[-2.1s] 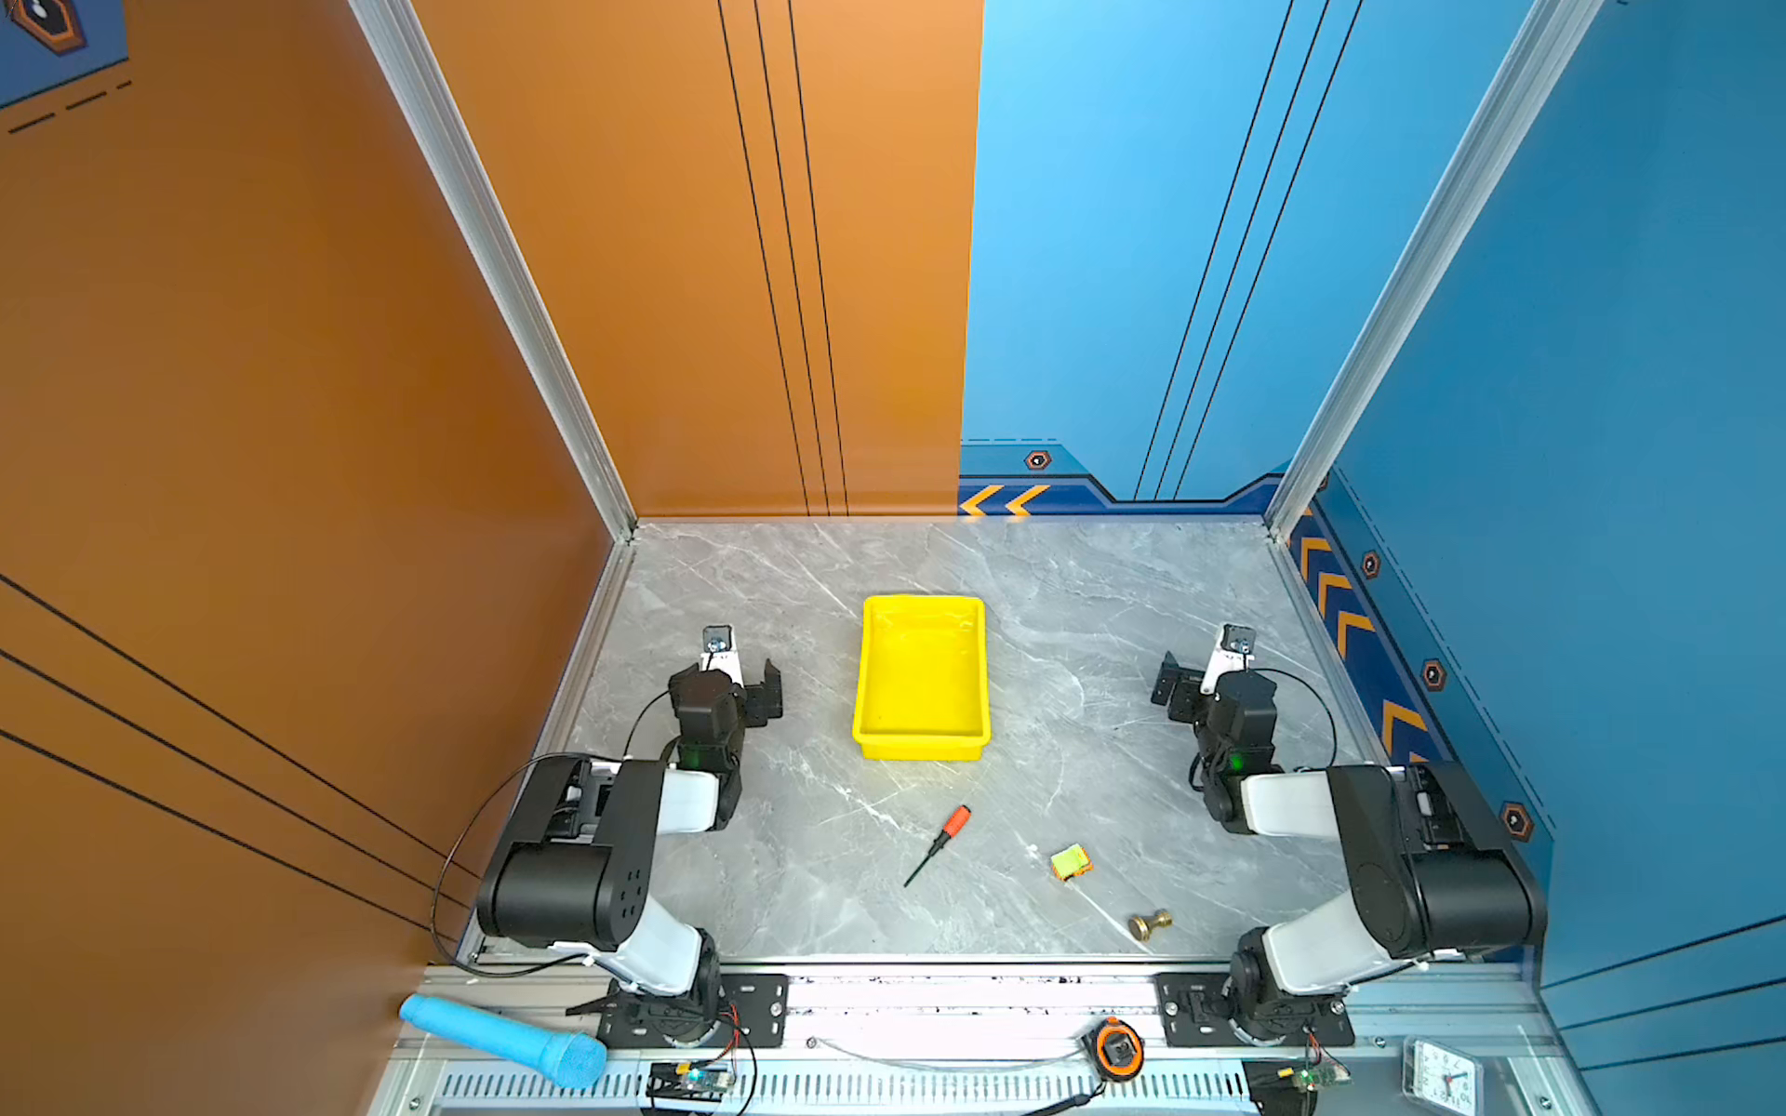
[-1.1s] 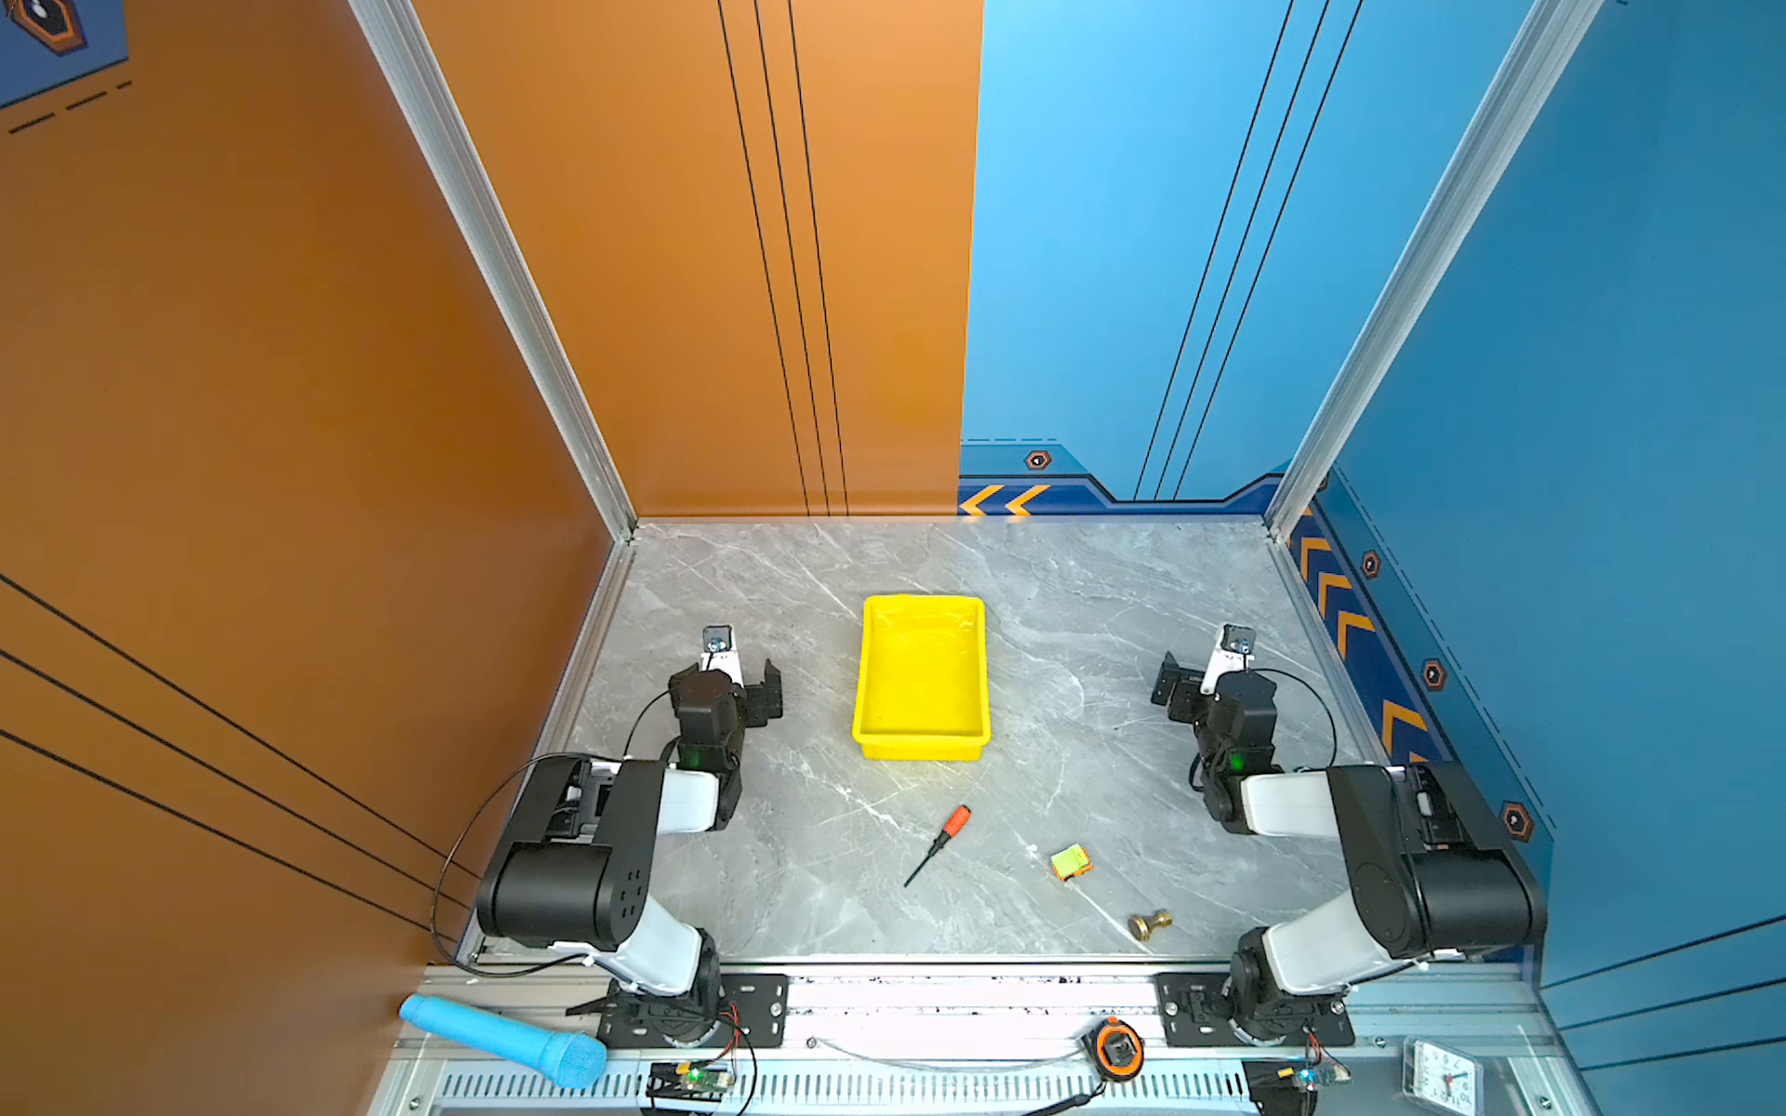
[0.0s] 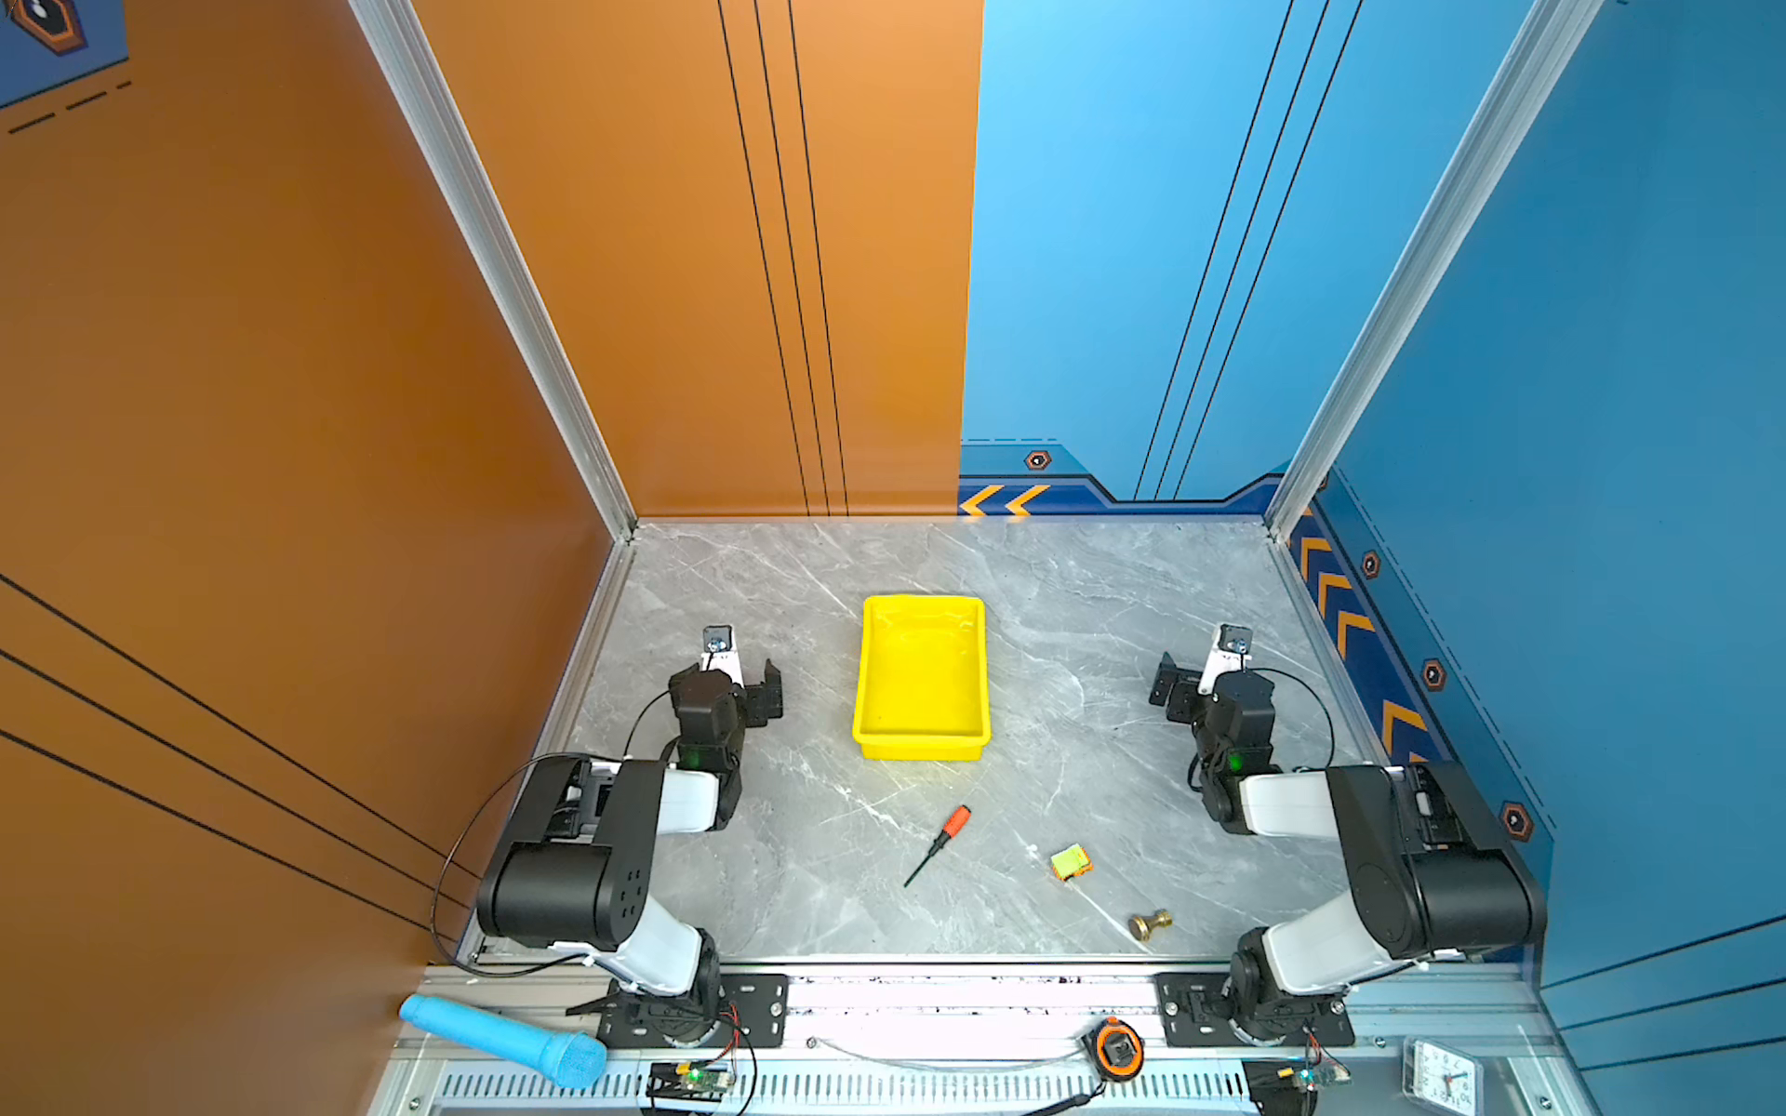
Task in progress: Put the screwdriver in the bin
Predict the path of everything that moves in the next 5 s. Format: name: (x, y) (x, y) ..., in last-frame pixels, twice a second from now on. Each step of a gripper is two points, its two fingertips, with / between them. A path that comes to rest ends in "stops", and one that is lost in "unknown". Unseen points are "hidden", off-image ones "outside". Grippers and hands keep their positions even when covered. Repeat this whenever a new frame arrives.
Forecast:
orange-handled screwdriver: (941, 843) (941, 843) (941, 843) (941, 843) (941, 843) (941, 843) (941, 843) (943, 845) (941, 820) (931, 690) (909, 671)
robot's left gripper: (700, 667)/(767, 664) (691, 669)/(759, 664) (687, 636)/(760, 618) (822, 718)/(897, 726) (894, 775)/(962, 795) (919, 805)/(969, 828) (938, 817)/(965, 830) (947, 821)/(959, 826) (948, 799)/(961, 805) (927, 645)/(940, 645) (900, 652)/(912, 653)
robot's right gripper: (1167, 656)/(1237, 668) (1172, 651)/(1245, 663) (1168, 620)/(1248, 637) (1110, 702)/(1185, 711) (1111, 752)/(1181, 764) (1111, 758)/(1180, 766) (1104, 749)/(1175, 756) (1118, 724)/(1189, 734) (1097, 719)/(1164, 718) (1040, 711)/(1098, 676) (970, 758)/(1013, 700)

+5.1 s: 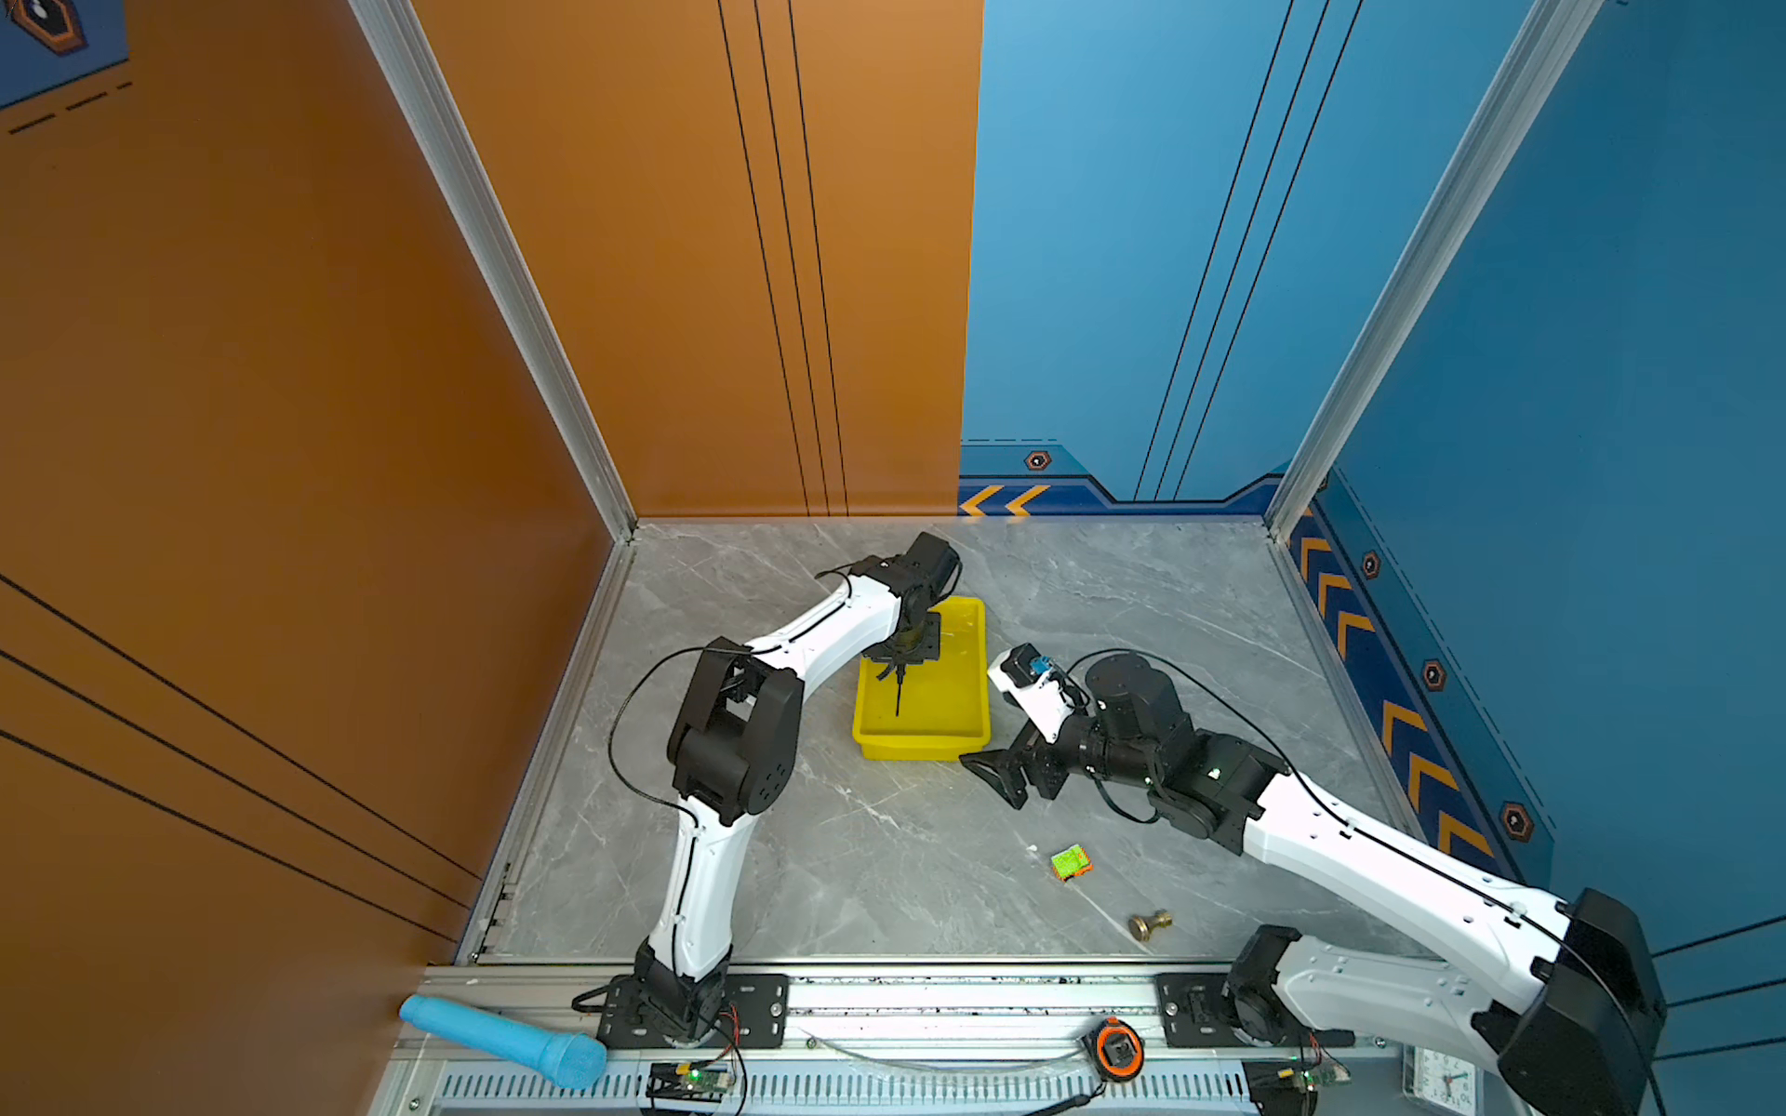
robot's left gripper: (899, 651)/(910, 652) (902, 659)/(913, 659) (902, 665)/(913, 665) (891, 654)/(935, 654) (845, 682)/(921, 687) (697, 713)/(776, 705) (665, 732)/(741, 719) (670, 735)/(745, 730) (678, 734)/(750, 729) (675, 700)/(745, 690) (684, 684)/(752, 675)
robot's right gripper: (962, 759)/(1004, 700) (951, 753)/(994, 695) (969, 732)/(1016, 676) (994, 709)/(1045, 657) (1047, 702)/(1111, 663) (1134, 681)/(1212, 679) (1168, 697)/(1247, 708) (1175, 703)/(1252, 712) (1190, 709)/(1267, 723) (1184, 687)/(1256, 702) (1173, 669)/(1241, 681)

